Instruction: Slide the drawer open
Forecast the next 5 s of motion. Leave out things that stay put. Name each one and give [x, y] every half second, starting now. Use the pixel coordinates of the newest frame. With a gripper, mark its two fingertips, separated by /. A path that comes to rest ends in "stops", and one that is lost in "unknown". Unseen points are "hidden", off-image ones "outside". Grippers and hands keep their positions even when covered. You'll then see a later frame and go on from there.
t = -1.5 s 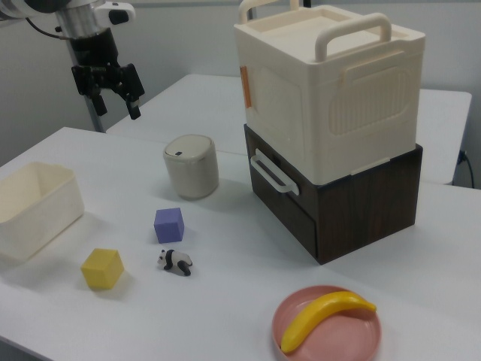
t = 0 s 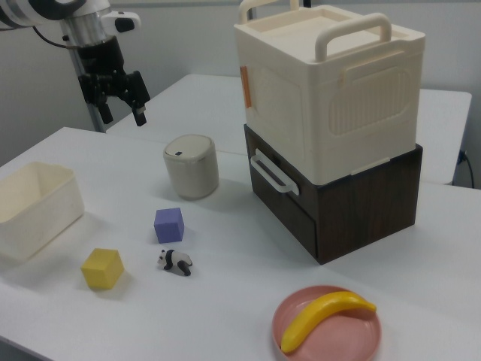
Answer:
gripper: [143, 125]/[112, 124] [141, 124]/[111, 122] [141, 124]/[110, 122] [141, 124]/[110, 123] [148, 127]/[118, 128] [161, 141]/[132, 145] [173, 146]/[145, 153] [190, 150]/[165, 162] [206, 163]/[182, 182] [216, 161]/[195, 186] [243, 162]/[224, 190]

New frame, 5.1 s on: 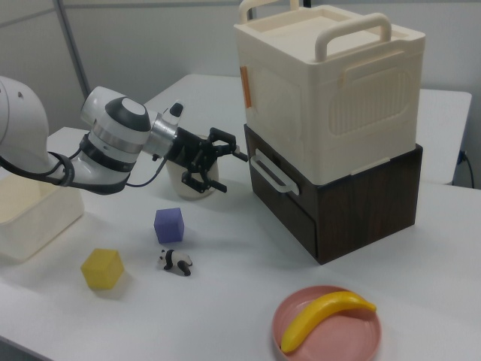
gripper: [247, 160]/[228, 189] [264, 167]/[245, 197] [273, 169]/[255, 200] [284, 169]/[267, 199] [283, 168]/[267, 198] [281, 168]/[265, 197] [281, 174]/[269, 196] [278, 179]/[272, 190] [277, 180]/[274, 186] stops

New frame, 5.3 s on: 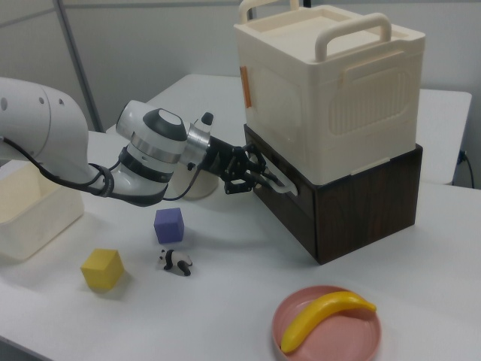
dark wooden drawer with white handle: [296, 176] [292, 177] [289, 179] [283, 181] [276, 184] [270, 186] [266, 187] stops
gripper: [277, 180]/[273, 186] [274, 181]/[270, 187] [268, 183]/[264, 189] [260, 186]/[256, 192] [250, 189]/[247, 195] [240, 192]/[236, 198] [232, 194]/[229, 200] [225, 187]/[219, 198] [226, 180]/[213, 204] [213, 175]/[195, 201] [141, 141]/[115, 156]

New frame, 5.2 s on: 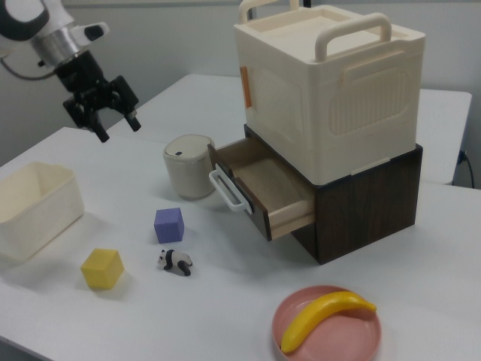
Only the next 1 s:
gripper: [138, 130]/[109, 141] [163, 132]/[133, 130] [154, 125]/[123, 121]

